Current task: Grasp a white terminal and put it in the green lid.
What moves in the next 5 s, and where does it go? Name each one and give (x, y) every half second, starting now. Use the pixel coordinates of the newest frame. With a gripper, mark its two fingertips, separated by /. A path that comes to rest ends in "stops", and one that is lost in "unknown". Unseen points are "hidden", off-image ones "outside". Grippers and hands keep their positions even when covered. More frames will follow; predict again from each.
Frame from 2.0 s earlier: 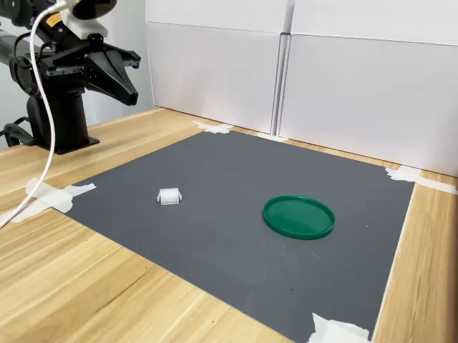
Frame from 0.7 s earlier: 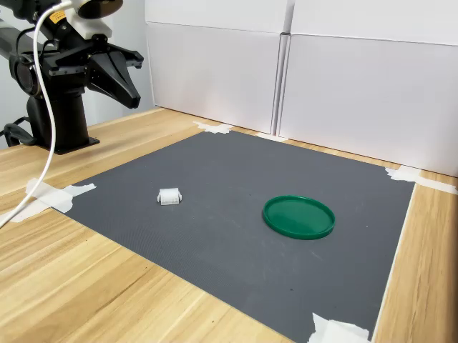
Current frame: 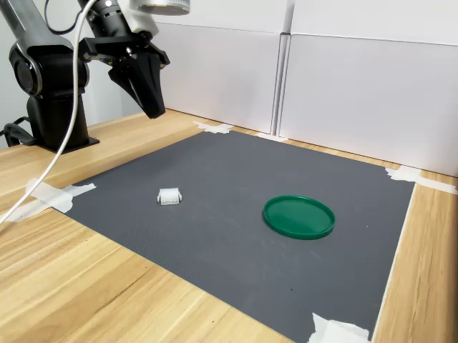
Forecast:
white terminal: (170, 197) (170, 197) (170, 197) (170, 197) (170, 197) (170, 197) (170, 197) (171, 195) (179, 183) (212, 156) (274, 123)
gripper: (158, 116)/(158, 116) (171, 132)/(171, 132) (169, 128)/(169, 128) (153, 156)/(155, 167) (151, 161)/(158, 184) (157, 172)/(166, 193) (160, 179)/(167, 199) (165, 189)/(169, 201) (181, 175)/(184, 186) (189, 153)/(192, 163) (268, 105)/(275, 110)

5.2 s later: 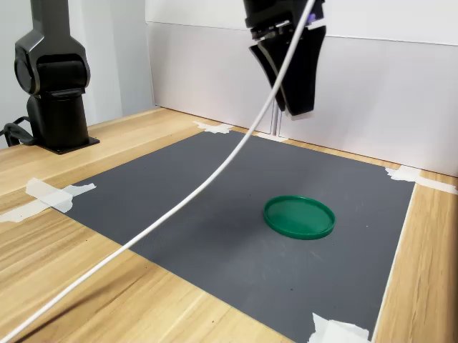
white terminal: (299, 110) (311, 141) (309, 161) (310, 168) (280, 187) (272, 193) stops
gripper: (291, 110)/(300, 115) (301, 137)/(311, 146) (298, 157)/(309, 168) (298, 162)/(310, 175) (296, 161)/(312, 177) (288, 158)/(302, 175) (281, 133)/(281, 133) (248, 146)/(253, 150) (257, 134)/(284, 148) (255, 153)/(277, 170) (262, 166)/(280, 184)

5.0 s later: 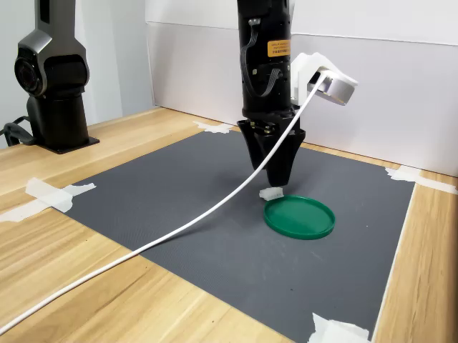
white terminal: (271, 194) (271, 194) (271, 194) (272, 184) (308, 137) (306, 168) (297, 201) (298, 207) (301, 211) stops
gripper: (262, 166)/(280, 184) (256, 174)/(276, 195) (256, 181)/(273, 201) (260, 186)/(268, 195) (297, 128)/(306, 134) (290, 179)/(301, 189) (284, 194)/(295, 205) (281, 191)/(303, 213) (292, 162)/(300, 167) (249, 90)/(249, 90) (222, 40)/(222, 40)

